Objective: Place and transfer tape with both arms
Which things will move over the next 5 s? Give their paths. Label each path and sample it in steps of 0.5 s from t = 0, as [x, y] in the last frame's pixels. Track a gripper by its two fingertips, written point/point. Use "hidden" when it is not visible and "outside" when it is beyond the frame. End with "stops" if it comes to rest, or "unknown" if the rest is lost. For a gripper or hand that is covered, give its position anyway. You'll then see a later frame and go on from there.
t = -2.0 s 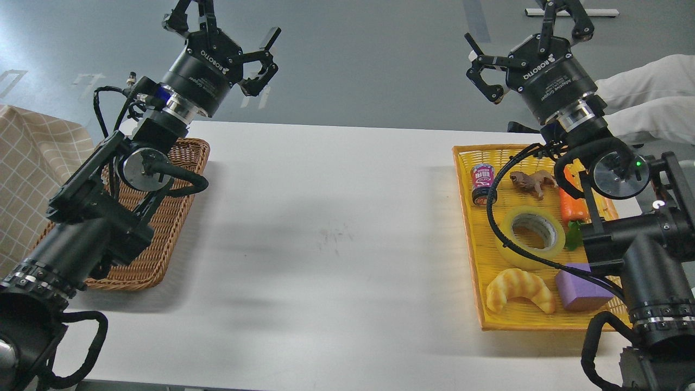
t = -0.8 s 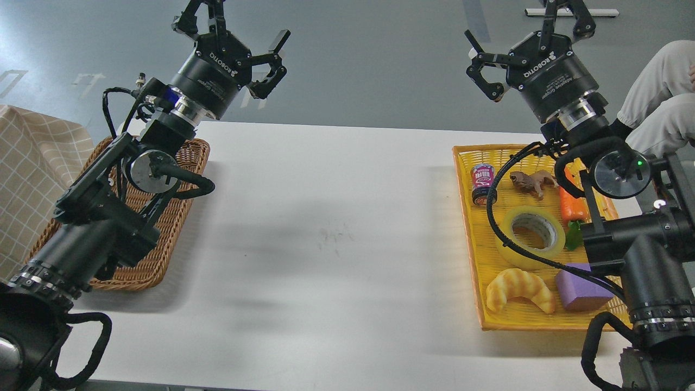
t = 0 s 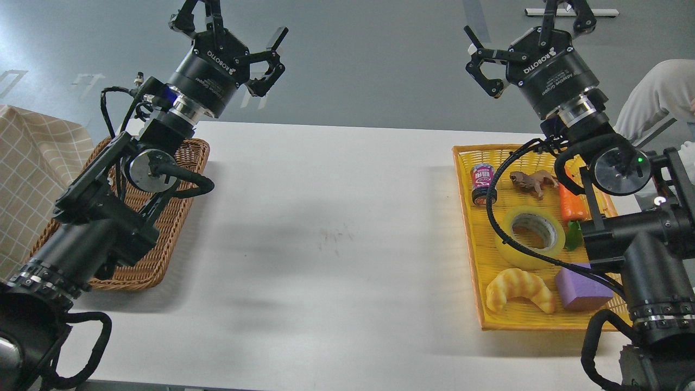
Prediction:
robot's left gripper: outside/[280, 25] outside/[280, 26] outside/[285, 24] outside/[291, 26] outside/[292, 26] outside/[294, 28] outside/[292, 27] stops
robot's right gripper: outside/[472, 22] outside/[472, 23] outside/[471, 24] outside/[471, 27] outside/[469, 33] [498, 28]/[474, 87] [496, 94]/[514, 132] [542, 143]/[584, 155] [577, 181]/[626, 185] [578, 206]/[629, 204] [559, 220]/[598, 219]

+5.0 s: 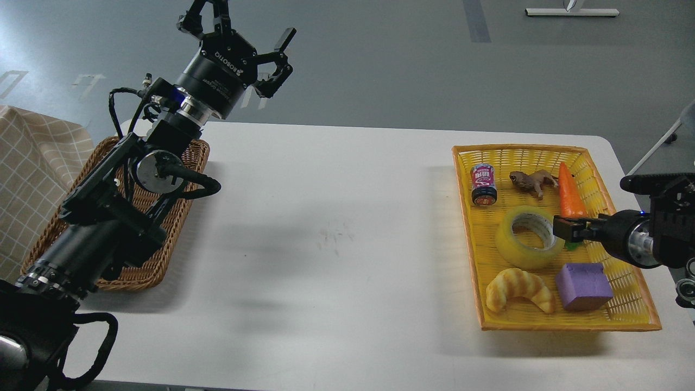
yellow tape roll: [531, 237] [531, 237] [529, 237] [530, 224] [545, 183] [560, 143] [501, 122] [411, 145] [349, 183] [345, 202] [351, 210]
robot's right gripper: [560, 220]/[600, 219] [540, 235]/[573, 233] [532, 234]/[560, 233] [538, 235]/[538, 235] [544, 215]/[544, 215] [583, 150]/[583, 150] [537, 113]/[537, 113] [437, 133]/[437, 133] [368, 172]/[368, 172] [360, 195]/[360, 195] [367, 203]/[367, 203]

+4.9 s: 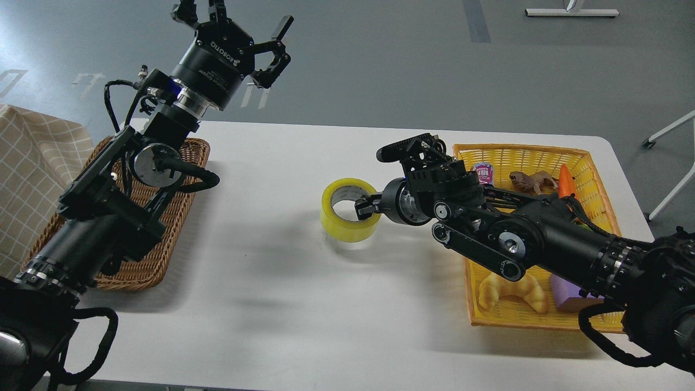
yellow tape roll: [351, 210] [353, 216] [362, 223] [363, 225] stops
robot's left gripper: outside/[285, 14] outside/[285, 14] outside/[285, 14] outside/[285, 13] outside/[285, 14] outside/[284, 17] outside/[276, 19] outside/[280, 22] outside/[280, 21] outside/[273, 25] [253, 1]/[277, 52]
robot's right gripper: [367, 202]/[367, 202] [368, 208]/[368, 208] [375, 215]/[375, 215] [372, 219]/[384, 215] [361, 227]/[397, 216] [340, 208]/[379, 196] [404, 129]/[445, 126] [513, 52]/[528, 89] outside/[569, 54] [624, 4]/[557, 52] [631, 18]/[559, 55]

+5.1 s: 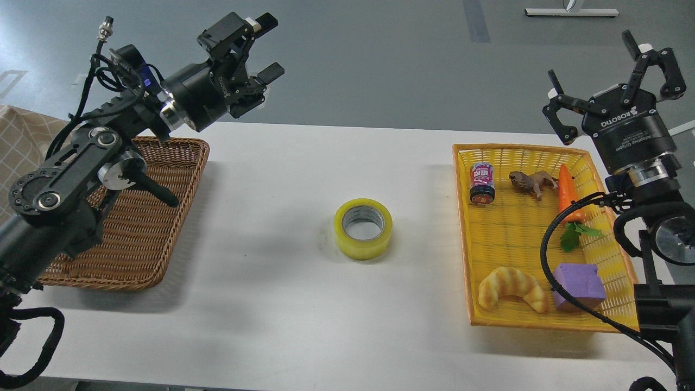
robot's left gripper: [262, 9]/[277, 58] [299, 59]/[285, 87] [300, 96]/[267, 104] [315, 140]/[278, 128] [328, 170]/[293, 151] [353, 182]/[318, 164] [370, 194]/[335, 175] [366, 214]/[334, 195] [367, 216]/[335, 198] [354, 216]/[349, 213] [358, 210]/[358, 210]
robot's right gripper: [629, 25]/[558, 61] [626, 54]/[558, 86] [627, 57]/[559, 88] [625, 66]/[559, 96] [626, 94]/[564, 119] [628, 95]/[566, 120] [629, 96]/[567, 120] [631, 92]/[569, 116] [633, 91]/[570, 116] [638, 91]/[574, 115] [641, 91]/[577, 115]

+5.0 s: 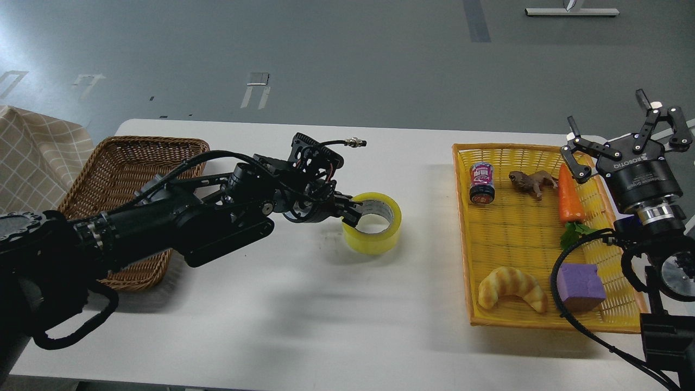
yellow tape roll: [371, 223] [323, 167] [240, 122] [154, 146] [132, 196] [130, 209] [128, 209] [128, 209] [132, 216] stops
robot's left gripper: [358, 209]/[358, 209] [324, 140]/[324, 140] [228, 99]/[228, 99] [126, 129]/[126, 129] [108, 178]/[108, 178] [104, 200]/[104, 200] [103, 199]/[103, 199] [108, 197]/[96, 198] [117, 194]/[84, 197] [146, 72]/[123, 104] outside
robot's right gripper: [641, 91]/[577, 115] [640, 86]/[575, 110] [643, 78]/[577, 103] [636, 79]/[571, 104] [632, 81]/[568, 105] [632, 81]/[568, 105] [632, 80]/[568, 105] [633, 80]/[568, 104] [633, 79]/[568, 104] [636, 76]/[570, 101] [651, 29]/[579, 60]

